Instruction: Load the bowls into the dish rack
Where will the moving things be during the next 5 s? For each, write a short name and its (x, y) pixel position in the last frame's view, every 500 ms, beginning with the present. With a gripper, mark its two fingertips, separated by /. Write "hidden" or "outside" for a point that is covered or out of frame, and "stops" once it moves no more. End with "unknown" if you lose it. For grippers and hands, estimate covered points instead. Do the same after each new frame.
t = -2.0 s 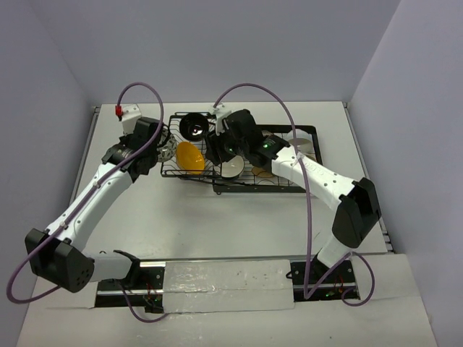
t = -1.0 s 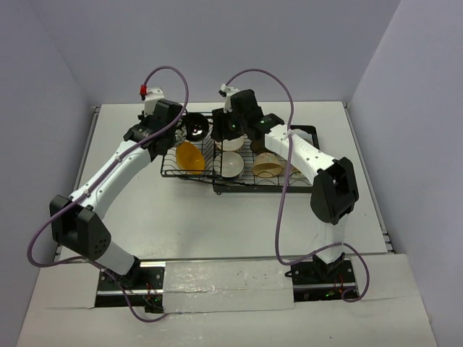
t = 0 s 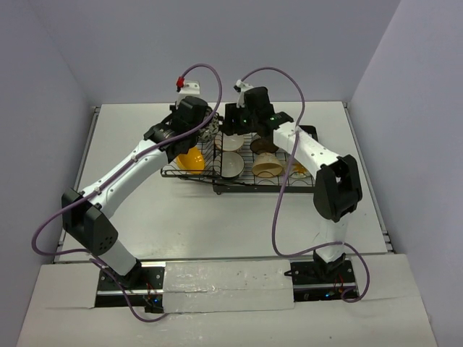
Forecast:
pink bowl with black-and-white patterned inside: (207, 126) (213, 132) (216, 137) (217, 139) (218, 141) (222, 144) (224, 142) (225, 142) (226, 142) (229, 140) (234, 138)
robot's left gripper: (184, 122)/(186, 122) (191, 126)/(193, 126) (197, 130)/(199, 131) (198, 130)/(199, 130) (201, 133)/(203, 134) (208, 137)/(209, 137) (211, 136)/(213, 136) (213, 132)/(218, 133) (228, 128)/(235, 129) (212, 121)/(221, 122) (200, 132)/(209, 132)
robot's right gripper: (221, 129)/(233, 128) (224, 120)/(235, 117) (222, 122)/(230, 120) (224, 125)/(224, 125) (228, 130)/(228, 130) (232, 134)/(232, 134) (236, 134)/(236, 134) (238, 135)/(238, 135) (238, 135)/(238, 135) (240, 134)/(240, 134) (248, 130)/(248, 130)

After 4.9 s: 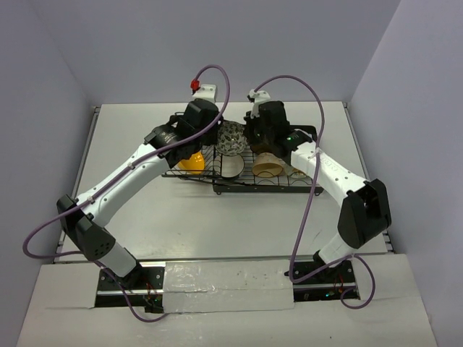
pink bowl with black-and-white patterned inside: (231, 138) (242, 138) (254, 138) (261, 147) (266, 151) (269, 153) (267, 149) (264, 144) (266, 143) (266, 139) (262, 139)
robot's left gripper: (206, 130)/(215, 131) (183, 143)/(194, 143) (172, 153)/(184, 153) (168, 156)/(182, 156) (168, 156)/(182, 156) (168, 156)/(181, 157) (163, 155)/(178, 155) (158, 154)/(174, 153) (156, 153)/(171, 152) stops
robot's right gripper: (245, 132)/(245, 132) (258, 131)/(258, 131) (271, 131)/(271, 131) (277, 141)/(277, 141) (284, 138)/(284, 138) (287, 136)/(287, 136) (280, 137)/(280, 137) (266, 137)/(266, 137) (266, 138)/(266, 138) (279, 132)/(279, 132) (275, 131)/(275, 131)

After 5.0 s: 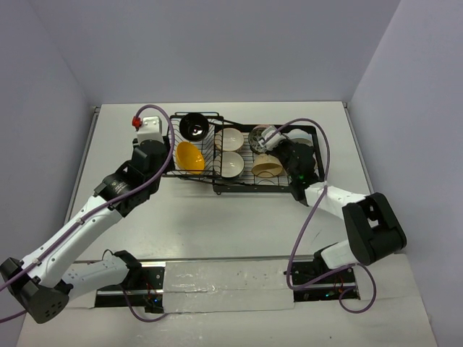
pink bowl with black-and-white patterned inside: (262, 139) (265, 140) (266, 141) (266, 146) (265, 154) (264, 159) (263, 161) (261, 162) (261, 162) (263, 165) (262, 166)
cream bowl with orange flower: hidden (300, 166) (300, 166) (300, 165) (301, 165) (301, 163) (302, 158) stops
tan bowl: (267, 166) (267, 166) (267, 166) (267, 166) (266, 167) (265, 168) (263, 171) (260, 173) stops
robot's left gripper: (156, 153)/(170, 152) (158, 153)/(171, 152) (161, 154)/(173, 153) (164, 155)/(175, 155) stops
robot's right gripper: (275, 131)/(275, 131) (278, 134)/(278, 134) (281, 136)/(281, 136) (281, 145)/(281, 145) (277, 157)/(277, 157) (276, 159)/(282, 155) (274, 162)/(288, 152) (270, 160)/(290, 146) (270, 145)/(292, 130) (270, 142)/(293, 126) (263, 150)/(288, 140)

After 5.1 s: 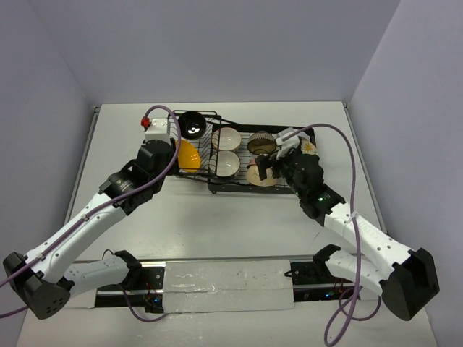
robot's right gripper: (256, 158)/(280, 147) (256, 170)/(280, 162) (258, 178)/(282, 170) (259, 184)/(282, 177) (261, 186)/(284, 179) (261, 186)/(285, 179) (268, 175)/(293, 170) (271, 168)/(296, 165) (294, 148)/(320, 152) (311, 140)/(335, 148) (319, 144)/(334, 150)

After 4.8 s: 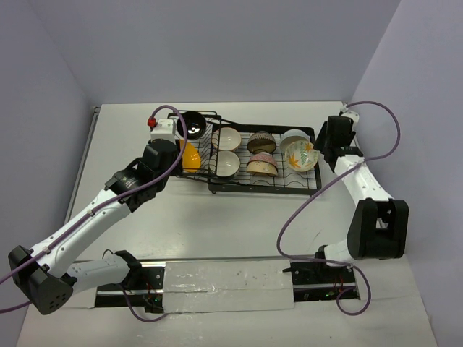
cream bowl with orange flower: (302, 155) (301, 155) (299, 154) (298, 153) (297, 154) (297, 154) (295, 154) (290, 155) (293, 154) (306, 154) (306, 158)
robot's right gripper: (321, 143)/(336, 149) (312, 147)/(326, 152) (313, 151)/(319, 153) (313, 153)/(315, 154) (313, 153)/(313, 153) (312, 153)/(313, 153) (314, 151)/(315, 151) (311, 152)/(312, 153) (310, 151)/(311, 151) (322, 150)/(322, 150) (317, 146)/(318, 146)

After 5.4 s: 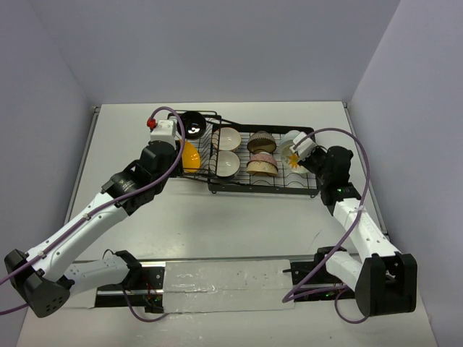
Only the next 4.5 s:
robot's right gripper: (307, 148)/(307, 148) (301, 149)/(301, 148) (307, 155)/(307, 155) (306, 155)/(307, 154) (307, 159)/(307, 158) (307, 158)/(307, 157) (311, 150)/(312, 150) (310, 154)/(310, 153) (308, 155)/(308, 155) (300, 164)/(315, 148)

